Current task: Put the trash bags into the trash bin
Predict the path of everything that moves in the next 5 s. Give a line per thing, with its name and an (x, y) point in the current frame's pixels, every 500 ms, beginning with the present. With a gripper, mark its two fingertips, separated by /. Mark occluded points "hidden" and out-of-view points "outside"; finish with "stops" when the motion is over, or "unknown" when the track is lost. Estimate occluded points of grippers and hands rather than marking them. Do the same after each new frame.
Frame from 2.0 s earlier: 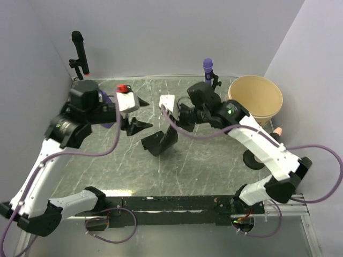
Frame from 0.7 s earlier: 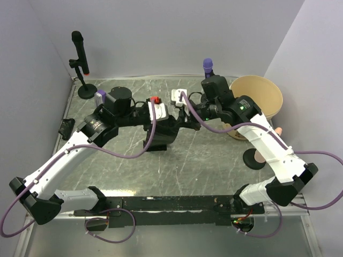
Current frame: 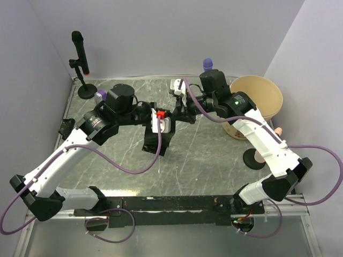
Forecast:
unrolled black trash bag: (159, 135) (160, 135) (162, 134) (164, 133) (165, 132) (166, 133) (166, 133) (169, 132) (172, 132) (173, 133) (174, 135)
robot's left gripper: (169, 111)/(169, 111) (170, 112)/(170, 112) (170, 109)/(170, 109) (170, 105)/(170, 105) (171, 104)/(171, 104) (172, 102)/(172, 102) (175, 101)/(175, 101) (175, 98)/(175, 98) (173, 95)/(173, 95) (168, 86)/(170, 102) (161, 108)/(161, 108)
robot's right gripper: (170, 119)/(170, 119) (172, 112)/(172, 112) (170, 113)/(170, 113) (169, 109)/(169, 109) (167, 113)/(167, 113) (167, 111)/(167, 111) (169, 112)/(169, 112) (168, 109)/(168, 109) (168, 106)/(168, 106) (177, 105)/(177, 105) (183, 106)/(183, 106)

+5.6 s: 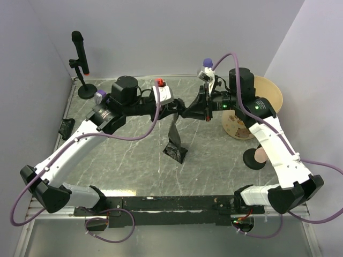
robot's left gripper: (176, 107)/(177, 111) (180, 108)/(181, 117) (184, 112)/(184, 119) (187, 107)/(186, 117) (183, 112)/(181, 121) (185, 112)/(183, 121) (182, 110)/(181, 120) (185, 115)/(183, 120) (184, 117)/(184, 119) (180, 117)/(180, 117) (182, 110)/(179, 120)
robot's right gripper: (182, 114)/(182, 114) (182, 116)/(182, 116) (179, 122)/(179, 122) (179, 123)/(179, 123) (179, 120)/(179, 120) (179, 118)/(179, 118) (179, 125)/(179, 125) (180, 126)/(180, 126) (180, 122)/(180, 122) (179, 121)/(179, 121) (178, 125)/(178, 125)

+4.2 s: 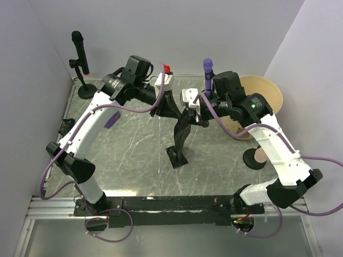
unrolled black trash bag: (180, 139) (177, 141) (176, 144) (176, 145) (175, 145) (175, 144) (176, 141) (173, 134) (170, 132) (169, 133) (167, 133)
robot's left gripper: (182, 117)/(182, 117) (179, 117)/(178, 121) (184, 112)/(182, 117) (179, 114)/(178, 117) (177, 100)/(175, 120) (180, 110)/(178, 115) (178, 113)/(178, 113) (177, 107)/(177, 107) (175, 97)/(175, 97) (173, 95)/(173, 95) (170, 94)/(170, 94)
robot's right gripper: (180, 123)/(180, 123) (179, 121)/(179, 121) (177, 125)/(177, 125) (178, 122)/(178, 122) (177, 129)/(177, 129) (178, 129)/(178, 129) (181, 120)/(181, 120) (173, 112)/(173, 112) (170, 115)/(170, 115) (168, 110)/(168, 110) (176, 106)/(176, 106)

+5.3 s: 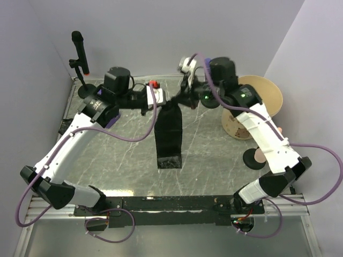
unrolled black trash bag: (169, 134) (167, 123) (177, 122) (178, 123) (176, 122) (175, 118) (175, 113) (181, 102) (183, 102) (191, 110) (189, 116)
robot's left gripper: (168, 103)/(168, 103) (172, 95)/(172, 95) (176, 97)/(176, 97) (171, 100)/(171, 100) (170, 92)/(170, 92) (173, 87)/(173, 87) (179, 78)/(179, 78) (166, 71)/(172, 87) (166, 76)/(168, 81) (180, 84)/(182, 89) (185, 83)/(186, 88)
robot's right gripper: (172, 101)/(172, 101) (170, 102)/(170, 102) (172, 92)/(172, 92) (171, 92)/(171, 92) (174, 88)/(174, 88) (175, 90)/(175, 90) (177, 94)/(177, 94) (192, 76)/(192, 76) (191, 79)/(191, 79) (187, 82)/(187, 82) (188, 81)/(188, 81)

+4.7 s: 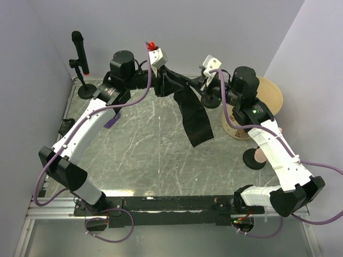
unrolled black trash bag: (194, 114) (187, 117) (180, 118) (173, 126) (174, 127) (173, 127) (173, 126) stops
robot's left gripper: (182, 81)/(184, 87) (186, 86)/(187, 89) (182, 95)/(182, 95) (175, 107)/(175, 107) (177, 108)/(177, 108) (178, 109)/(178, 109) (176, 107)/(176, 107) (175, 106)/(175, 106) stops
robot's right gripper: (188, 82)/(188, 82) (188, 81)/(188, 81) (195, 88)/(198, 82) (185, 104)/(187, 94) (177, 112)/(178, 101) (176, 108)/(176, 106) (182, 101)/(182, 101) (179, 104)/(180, 95) (174, 106)/(174, 100) (175, 101)/(175, 101) (178, 101)/(178, 94)

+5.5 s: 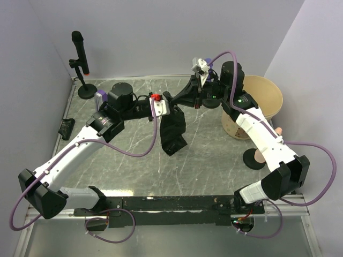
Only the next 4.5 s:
robot's left gripper: (174, 105)/(174, 105) (173, 104)/(173, 104) (165, 102)/(165, 102) (167, 100)/(167, 100) (167, 100)/(167, 100) (170, 102)/(170, 102) (171, 99)/(171, 99) (171, 99)/(171, 100) (163, 81)/(166, 88) (170, 96)/(171, 98)
robot's right gripper: (171, 101)/(171, 101) (176, 97)/(176, 97) (185, 92)/(185, 92) (180, 95)/(180, 89) (185, 90)/(186, 84) (175, 98)/(175, 90) (173, 99)/(173, 92) (173, 95)/(173, 95) (176, 97)/(176, 97) (174, 99)/(174, 99)

